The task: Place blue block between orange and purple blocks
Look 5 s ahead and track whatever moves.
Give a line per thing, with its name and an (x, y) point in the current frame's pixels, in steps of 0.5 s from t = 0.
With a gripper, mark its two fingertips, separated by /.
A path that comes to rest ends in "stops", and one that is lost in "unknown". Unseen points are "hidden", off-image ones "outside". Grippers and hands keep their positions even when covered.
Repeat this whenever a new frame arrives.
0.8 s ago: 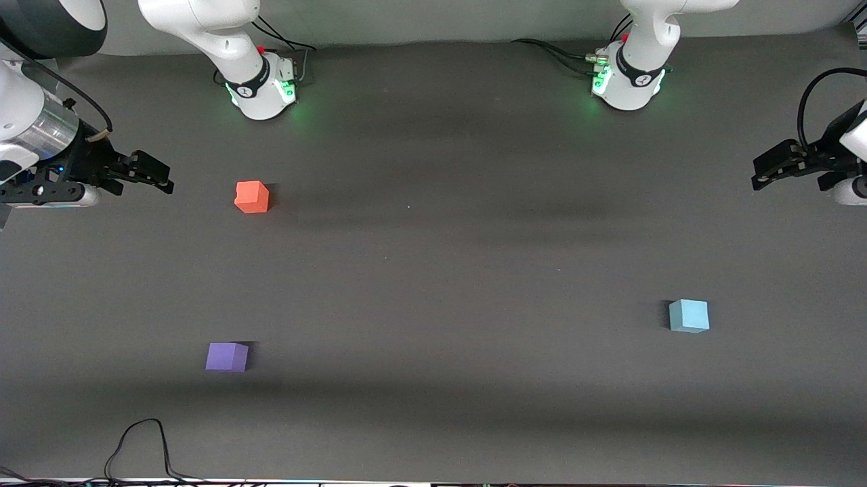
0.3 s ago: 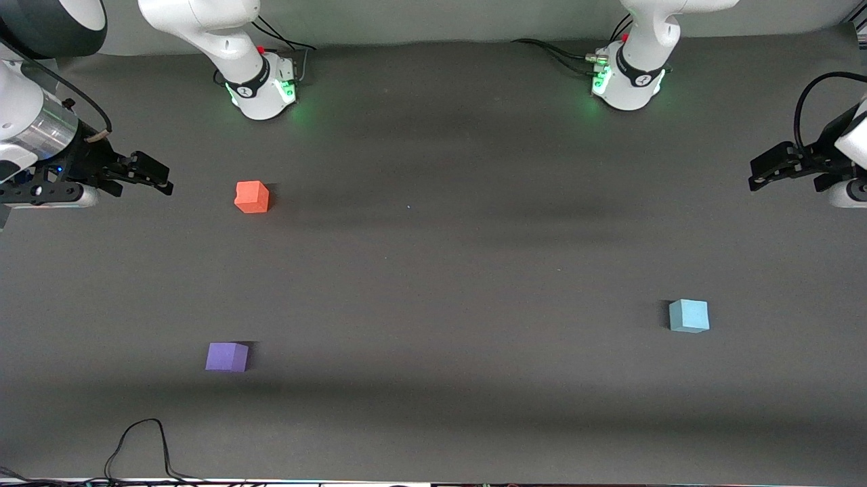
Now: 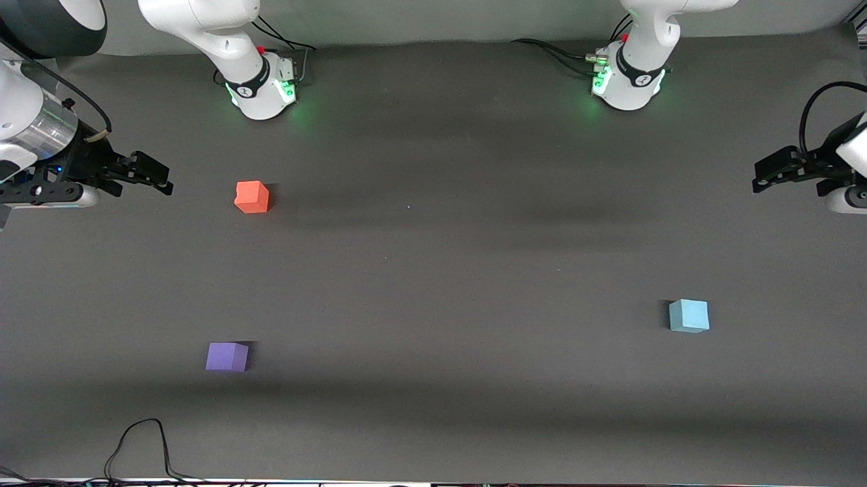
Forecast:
light blue block: (688, 315) (688, 315) (688, 315) (688, 315) (688, 315) (688, 315) (650, 302) (609, 289) (538, 263) (444, 244) (420, 247)
robot's left gripper: (758, 187)/(818, 191) (764, 208)/(823, 212) (721, 275)/(770, 278) (697, 305)/(740, 308) (669, 312)/(707, 315) (675, 316)/(698, 318) (697, 316)/(722, 318) (685, 296)/(713, 294) (516, 259)/(542, 257) (411, 240)/(433, 238) (408, 249)/(428, 247)

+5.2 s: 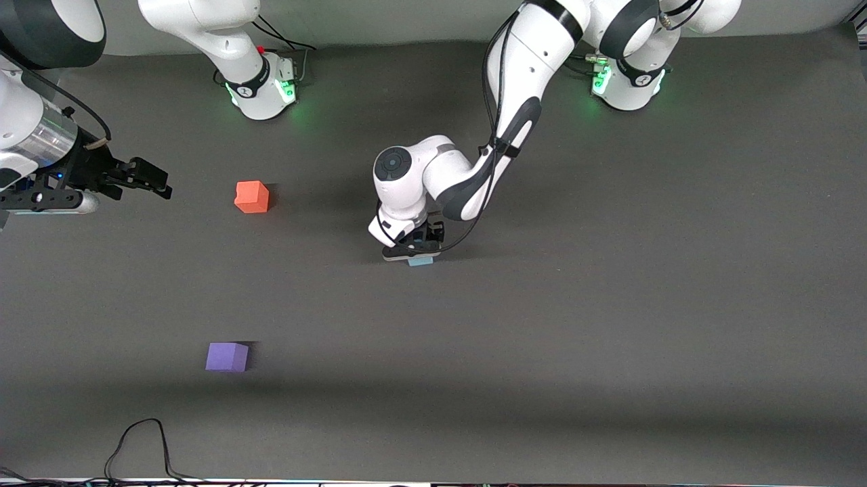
light blue block: (420, 249) (420, 249) (420, 249) (420, 249) (420, 249) (416, 250) (380, 254) (275, 263) (225, 264) (244, 266) (249, 268)
robot's left gripper: (406, 250)/(429, 247) (408, 264)/(447, 258) (563, 302)/(608, 297) (714, 263)/(765, 262) (743, 212)/(800, 213) (750, 190)/(811, 194) stops
robot's right gripper: (123, 195)/(168, 194) (158, 202)/(205, 197) (293, 221)/(337, 212) (370, 237)/(410, 232) (399, 249)/(434, 247) (406, 246)/(431, 245) (382, 246)/(404, 247) (249, 254)/(274, 255) (221, 257)/(242, 259) (234, 261)/(253, 262) (239, 263)/(259, 264)

